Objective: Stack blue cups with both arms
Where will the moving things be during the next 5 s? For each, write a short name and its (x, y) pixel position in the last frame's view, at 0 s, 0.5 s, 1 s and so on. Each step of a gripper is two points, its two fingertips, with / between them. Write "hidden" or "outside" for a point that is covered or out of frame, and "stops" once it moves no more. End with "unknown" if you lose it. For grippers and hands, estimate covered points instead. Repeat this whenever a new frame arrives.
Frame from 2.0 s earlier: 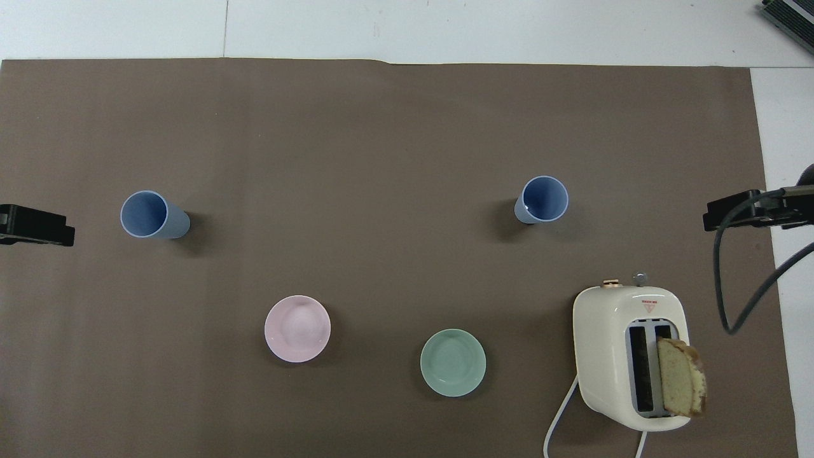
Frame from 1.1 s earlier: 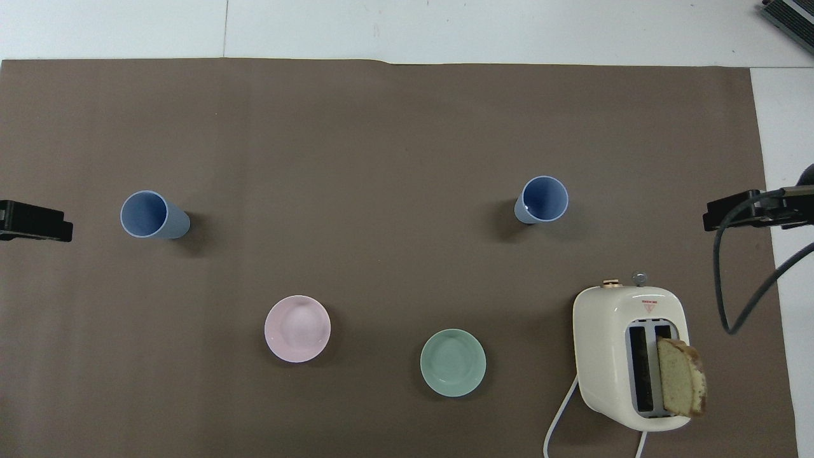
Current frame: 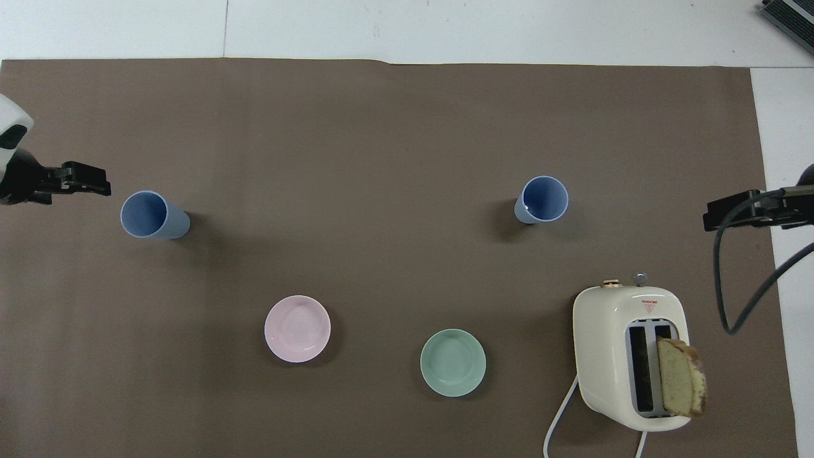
blue cup: (154, 215) (154, 215) (154, 214) (162, 202) (220, 176) (341, 199) (367, 206) stops
robot's left gripper: (99, 186)/(42, 194) (138, 213)/(88, 222) (142, 219)/(110, 224) (128, 206)/(126, 206) (188, 177)/(186, 178) (322, 205)/(320, 206) (347, 209)/(345, 210) (354, 215)/(352, 216) (357, 202)/(342, 206) (278, 183)/(221, 191) (180, 204)/(112, 202)

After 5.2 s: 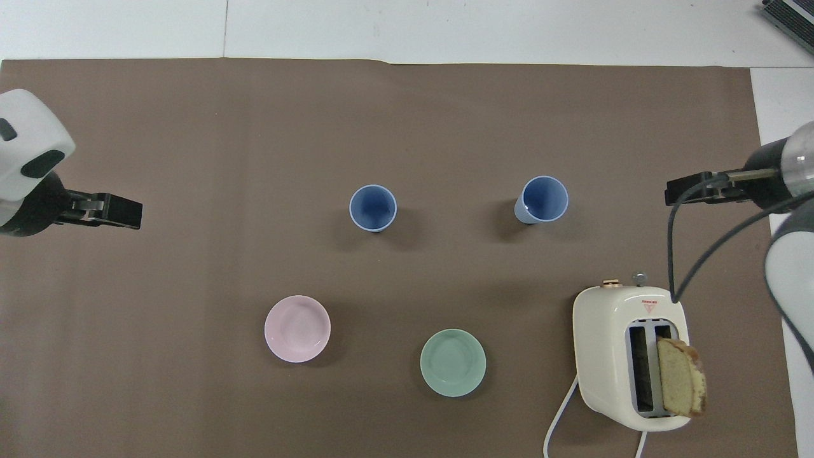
blue cup: (541, 201) (541, 201) (541, 201) (541, 201) (540, 200) (531, 185) (469, 175) (403, 177) (373, 186) stops
robot's left gripper: (136, 218)/(64, 214) (110, 229)/(35, 226) (100, 240)/(23, 237) (91, 252)/(10, 249) (74, 250)/outside (87, 251)/(9, 250) (80, 250)/(1, 250) stops
robot's right gripper: (740, 194)/(674, 198) (636, 173)/(585, 177) (590, 182)/(543, 186) (582, 198)/(537, 201) (565, 200)/(551, 201) (554, 188)/(552, 188) (511, 170)/(509, 170) (430, 175)/(428, 175) (400, 192)/(397, 191) stops

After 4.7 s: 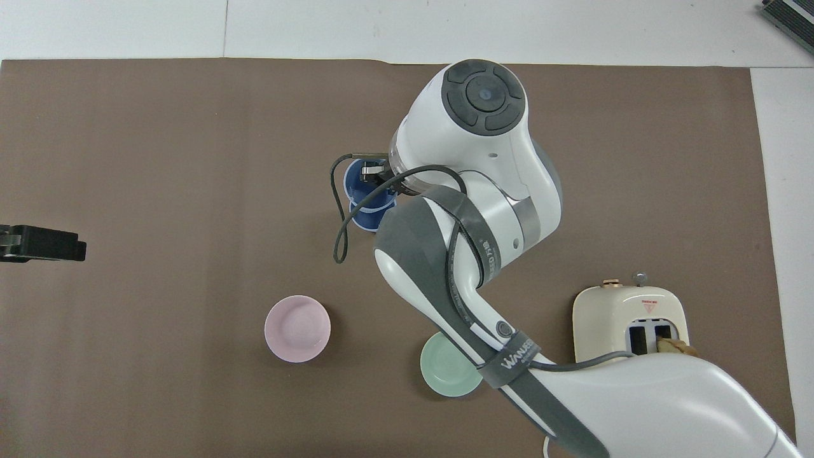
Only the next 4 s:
blue cup: (370, 188) (370, 193) (372, 200) stops
robot's right gripper: (396, 189)/(393, 189) (395, 192)/(392, 192) (396, 200)/(394, 200) (399, 208)/(397, 208) (413, 209)/(384, 207) (433, 197)/(383, 192) (528, 166)/(472, 159) (676, 162)/(607, 159) (743, 171)/(672, 166)

